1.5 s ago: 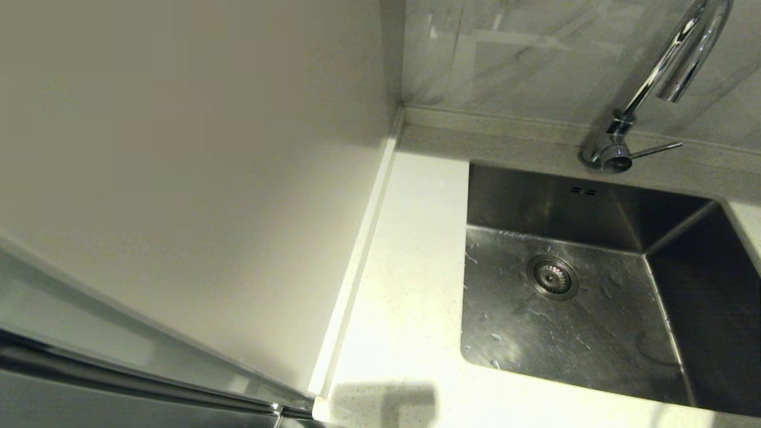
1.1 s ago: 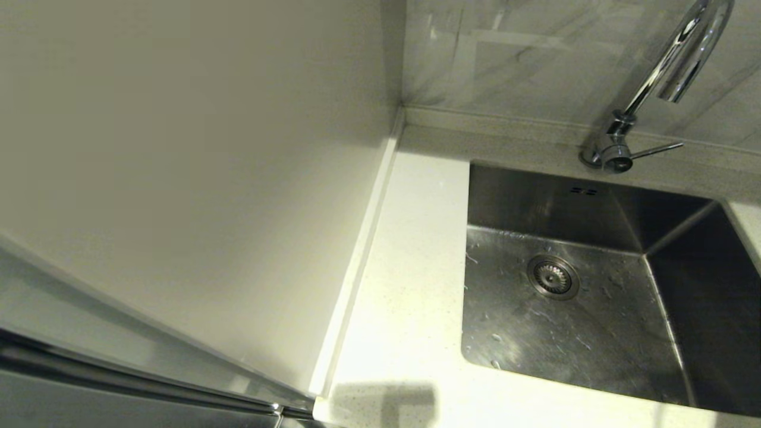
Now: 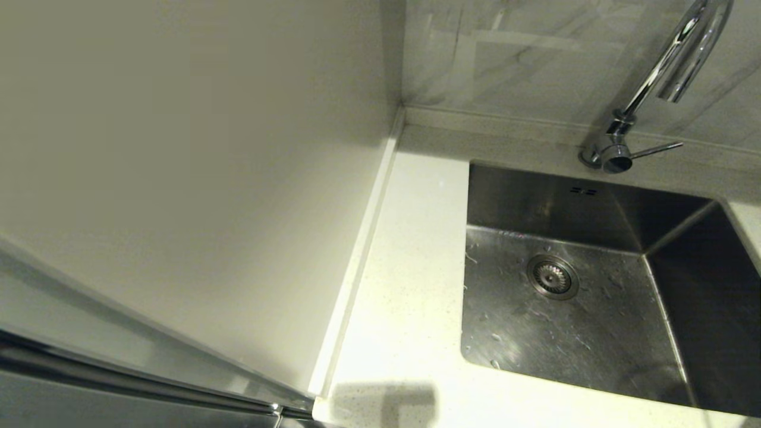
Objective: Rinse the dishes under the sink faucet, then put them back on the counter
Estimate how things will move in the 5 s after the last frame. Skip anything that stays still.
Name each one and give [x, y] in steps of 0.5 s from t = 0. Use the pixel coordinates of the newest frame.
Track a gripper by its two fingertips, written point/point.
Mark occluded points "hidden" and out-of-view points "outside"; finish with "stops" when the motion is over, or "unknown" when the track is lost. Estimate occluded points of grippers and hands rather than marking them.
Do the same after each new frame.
pink bowl: hidden hidden hidden hidden hidden hidden [737, 318] [692, 307] [667, 273] [658, 267] [661, 263]
robot's right gripper: outside outside outside outside outside outside [730, 336]/[731, 335] [664, 326]/[665, 325] [637, 282]/[639, 281] [623, 272]/[625, 272] [631, 266]/[632, 266]

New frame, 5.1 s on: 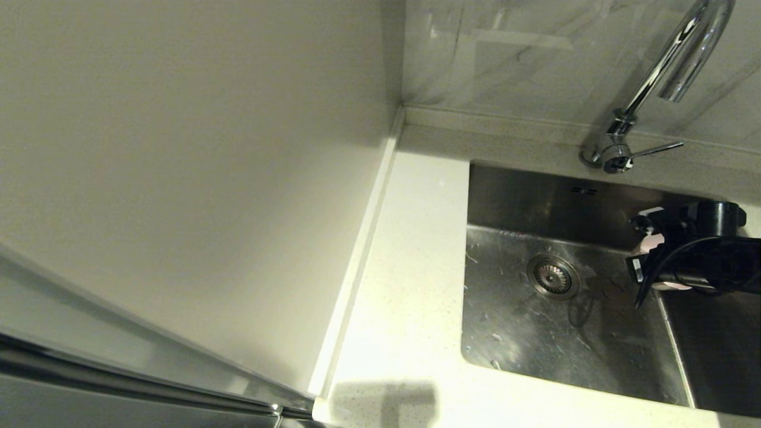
pink bowl: [664, 262] [660, 258] [647, 264] [633, 269] [627, 272] stops
robot's right gripper: [632, 264]/[634, 264] [630, 259]/[632, 259] [620, 263]/[641, 260] [623, 262]/[662, 257] [737, 261]/outside [602, 176]/outside outside outside outside outside outside

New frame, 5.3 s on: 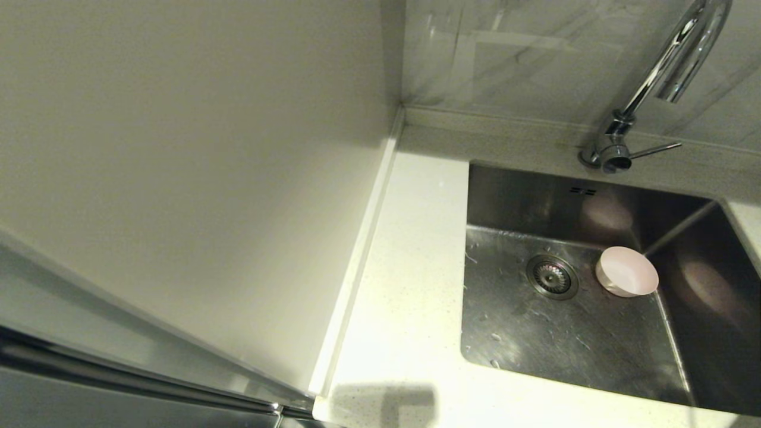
pale blue bowl: hidden hidden hidden [755, 355] [720, 340] [685, 325] [660, 324] [652, 327] stops
robot's right gripper: outside outside outside outside [694, 359]/[695, 359] [654, 335]/[655, 334] [639, 327]/[658, 319] [651, 317]/[688, 306] outside outside outside

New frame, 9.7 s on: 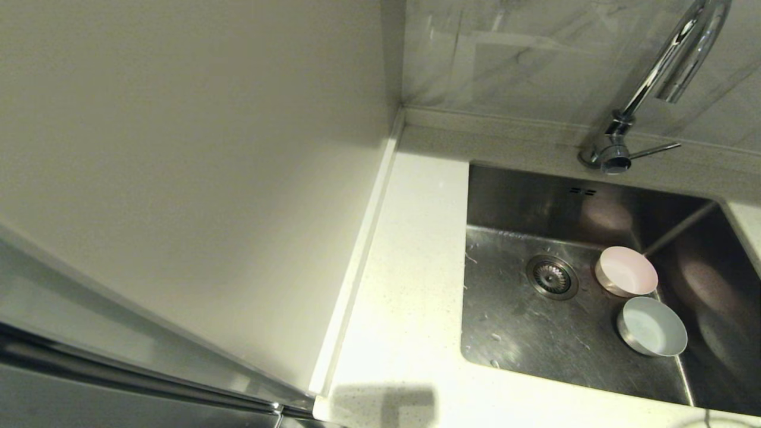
purple plate: hidden hidden [754, 304] [694, 298] [633, 292] [580, 292] [554, 314] [534, 323] [524, 303] [515, 287] [510, 292]
robot's right gripper: outside outside [724, 326]/[726, 326] [663, 349]/[665, 349] [610, 366]/[612, 365] [535, 324]/[536, 323] [517, 344]/[518, 343] [515, 363]/[535, 346] [514, 371]/[549, 345] [591, 324]/[649, 315] [725, 295]/outside

